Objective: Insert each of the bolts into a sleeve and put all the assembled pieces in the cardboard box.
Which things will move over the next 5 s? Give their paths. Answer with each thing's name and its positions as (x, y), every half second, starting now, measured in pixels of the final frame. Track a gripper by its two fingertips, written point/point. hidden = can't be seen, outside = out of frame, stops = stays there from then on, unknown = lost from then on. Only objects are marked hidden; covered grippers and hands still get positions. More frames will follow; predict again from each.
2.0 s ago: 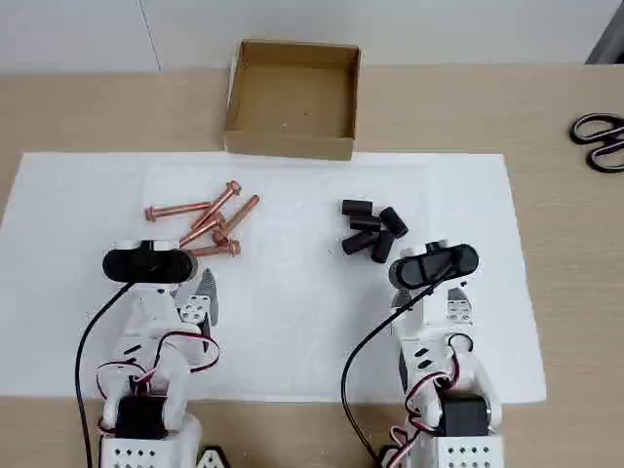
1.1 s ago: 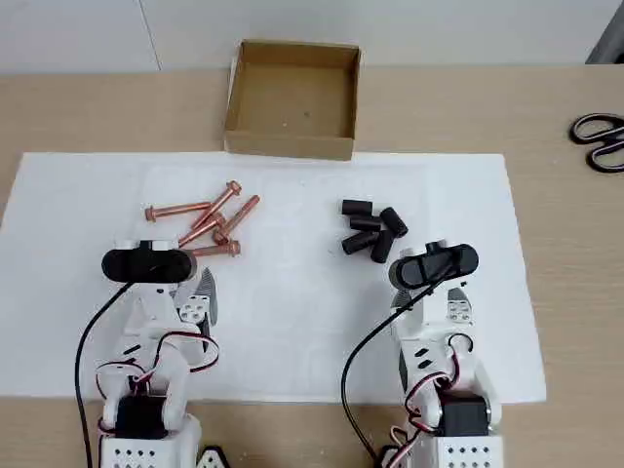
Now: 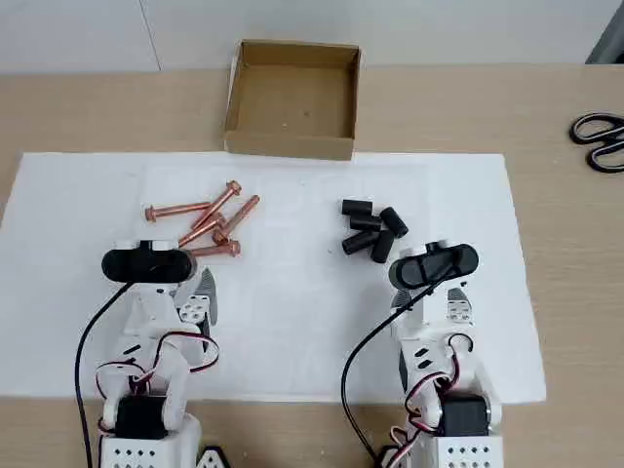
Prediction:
left gripper: (175, 271)/(207, 269) (175, 271)/(207, 269) (175, 271)/(207, 269) (175, 271)/(207, 269) (175, 271)/(207, 269) (175, 271)/(207, 269) (156, 265)/(188, 262) (101, 242)/(136, 238) (123, 252)/(156, 249) (121, 261)/(153, 258) (123, 276)/(154, 273)
right gripper: (406, 283)/(450, 280) (406, 283)/(450, 280) (406, 283)/(450, 280) (406, 283)/(450, 280) (406, 283)/(450, 280) (406, 283)/(450, 280) (425, 296)/(483, 278) (451, 246)/(513, 232) (439, 242)/(487, 233) (443, 243)/(491, 237) (443, 252)/(489, 250)

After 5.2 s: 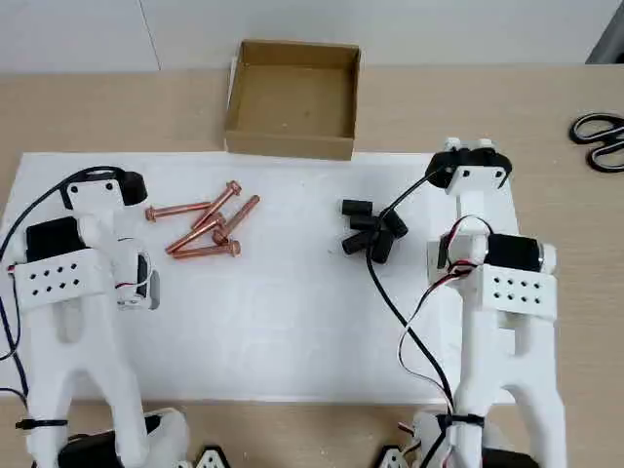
left gripper: (125, 284)/(155, 280) (126, 284)/(156, 281) (125, 275)/(155, 272) (135, 271)/(166, 270) (148, 269)/(179, 270) (161, 268)/(192, 270) (164, 267)/(195, 270) (164, 267)/(195, 270) (170, 237)/(199, 241) (188, 205)/(215, 210) (208, 192)/(234, 200)
right gripper: (442, 257)/(487, 257) (441, 257)/(487, 257) (426, 251)/(472, 248) (407, 248)/(451, 243) (389, 245)/(431, 239) (370, 242)/(410, 236) (368, 240)/(395, 238) (373, 234)/(396, 234) (378, 221)/(401, 221) (380, 213)/(404, 212) (380, 213)/(404, 212)

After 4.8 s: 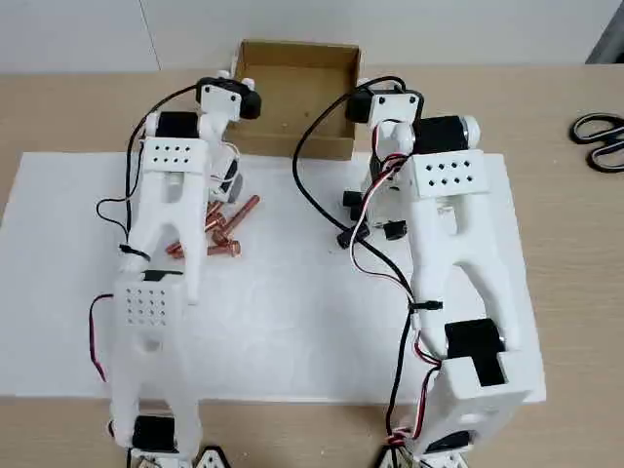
copper bolt: (216, 204) hidden hidden (206, 150) (209, 148) (266, 159) (324, 169) (330, 180) (344, 200) (354, 221) (352, 242)
copper bolt: (236, 219) (239, 221) (248, 227) (248, 227) (248, 227) hidden hidden hidden hidden (248, 227) (248, 227)
left gripper: (207, 190)/(234, 197) (211, 196)/(235, 205) (217, 187)/(231, 191) (201, 137)/(215, 138) (203, 142)/(219, 143) (259, 146)/(278, 149) (316, 159)/(337, 162) (323, 171)/(346, 171) (337, 191)/(360, 192) (347, 210)/(370, 214) (342, 228)/(366, 240)
right gripper: (380, 213)/(404, 212) (380, 213)/(404, 212) (380, 213)/(404, 212) (404, 197)/(429, 193) (433, 220)/(465, 214) (377, 252)/(404, 243) (349, 265)/(375, 257) (347, 267)/(372, 259) (347, 268)/(372, 260) (347, 270)/(372, 261) (347, 275)/(372, 266)

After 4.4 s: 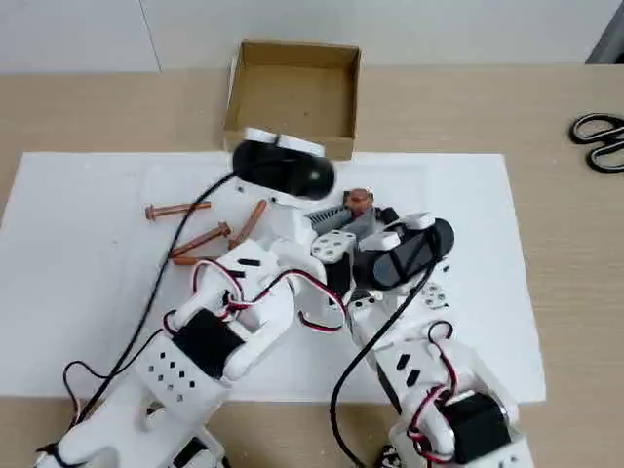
copper bolt: (355, 216) (353, 237) (350, 258) (350, 235) (352, 145) (351, 77) (337, 97) (329, 110) (330, 113) stops
black sleeve: (360, 269) hidden hidden hidden hidden (356, 82) hidden hidden hidden (331, 126) (331, 126)
left gripper: (348, 207)/(371, 209) (343, 225)/(367, 235) (338, 243)/(362, 260) (306, 245)/(337, 265) (235, 223)/(284, 238) (177, 206)/(241, 217) stops
right gripper: (347, 269)/(372, 260) (347, 274)/(372, 265) (346, 280)/(372, 270) (346, 247)/(371, 238) (344, 157)/(369, 150) (340, 89)/(365, 83) (327, 108)/(350, 102) (338, 126)/(364, 123) (387, 144)/(419, 144) (418, 175)/(456, 175) (394, 221)/(430, 213)

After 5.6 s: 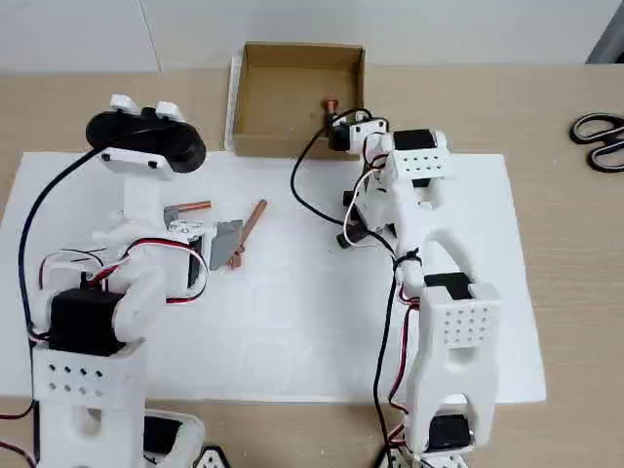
copper bolt: (177, 210) (177, 210) (177, 210) (177, 210) (177, 210) (178, 216) (191, 209) (221, 176) (225, 157) (288, 169) (339, 189)
black sleeve: (394, 222) (394, 225) (411, 193) hidden hidden hidden (410, 217) (411, 217) (392, 285) hidden (353, 278)
left gripper: (177, 209)/(242, 220) (177, 209)/(242, 220) (174, 211)/(237, 221) (161, 205)/(201, 189) (160, 218)/(178, 187) (164, 229)/(173, 205) (179, 212)/(189, 199) (212, 166)/(226, 161) (215, 149)/(233, 145) (282, 166)/(301, 164) (331, 184)/(353, 185)
right gripper: (379, 230)/(409, 215) (383, 226)/(404, 217) (400, 195)/(422, 186) (400, 210)/(423, 200) (400, 215)/(423, 206) (399, 217)/(422, 208) (398, 219)/(422, 210) (400, 219)/(423, 210) (378, 289)/(405, 278) (363, 285)/(387, 275) (341, 280)/(366, 271)

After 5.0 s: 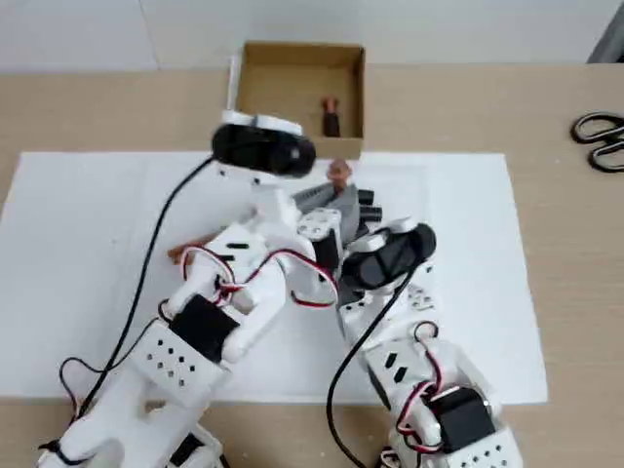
copper bolt: (339, 189) (342, 200) (345, 209) (355, 246) (359, 269) (380, 217) (337, 80) (321, 92) hidden (311, 113) (311, 113)
black sleeve: (353, 278) (355, 279) (357, 282) (359, 281) (361, 281) (381, 230) hidden hidden hidden (313, 124) (313, 124)
left gripper: (331, 184)/(353, 185) (333, 197)/(355, 197) (336, 205)/(357, 206) (333, 233)/(364, 237) (276, 215)/(355, 232) (135, 220)/(219, 215) (137, 233)/(217, 228) (142, 239)/(220, 232) stops
right gripper: (341, 280)/(366, 271) (343, 280)/(368, 272) (345, 282)/(369, 274) (347, 277)/(372, 271) (346, 272)/(372, 269) (369, 229)/(394, 222) (326, 93)/(350, 86) (305, 109)/(328, 103) (306, 107)/(333, 100) (326, 86)/(362, 78) (376, 60)/(421, 51)

